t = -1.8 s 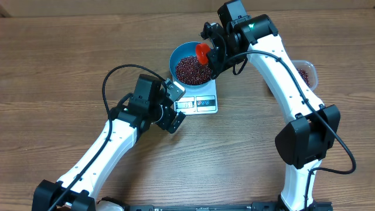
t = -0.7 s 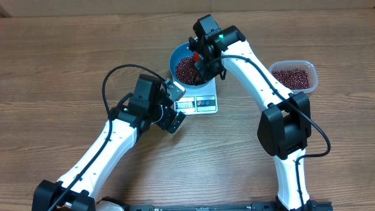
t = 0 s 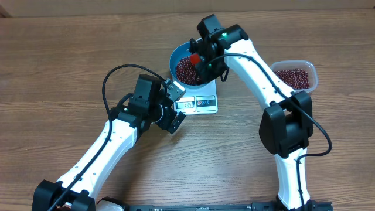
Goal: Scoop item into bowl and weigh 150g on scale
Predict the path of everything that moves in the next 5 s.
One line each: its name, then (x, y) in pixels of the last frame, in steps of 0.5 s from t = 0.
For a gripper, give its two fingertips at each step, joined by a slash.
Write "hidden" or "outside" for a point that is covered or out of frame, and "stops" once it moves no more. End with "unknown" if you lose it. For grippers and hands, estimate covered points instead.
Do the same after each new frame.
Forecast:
red scoop with blue handle: (197, 60) (206, 53) (205, 52) (210, 50) (202, 55) (250, 40) (294, 45) hidden hidden (290, 73) (287, 84)
robot's right gripper: (207, 76)/(207, 76) (213, 65)/(213, 65) (212, 65)/(212, 65) (217, 65)/(217, 65) (209, 69)/(209, 69) (244, 55)/(244, 55) (303, 59)/(303, 59) (301, 82)/(301, 82) (297, 82)/(297, 82) (286, 79)/(286, 79) (277, 77)/(286, 91)

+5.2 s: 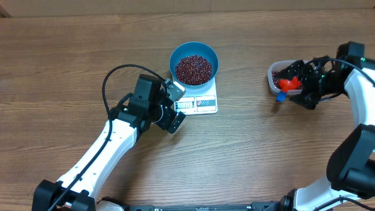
robot's right gripper: (276, 77)/(291, 97) (252, 85)/(277, 93) (262, 92)/(294, 97) (266, 93)/(299, 98) (287, 122)/(323, 126) (291, 114)/(327, 114) (280, 111)/(311, 109) (274, 113)/(304, 110) (265, 118)/(294, 117) stops

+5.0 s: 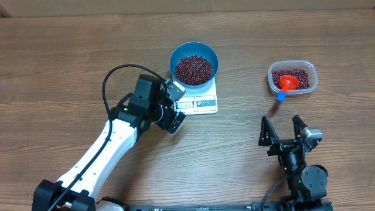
robot's left gripper: (161, 99)/(183, 117) (141, 101)/(167, 119) (117, 133)/(146, 148) (118, 114)/(148, 126) (118, 119)/(148, 130) stops

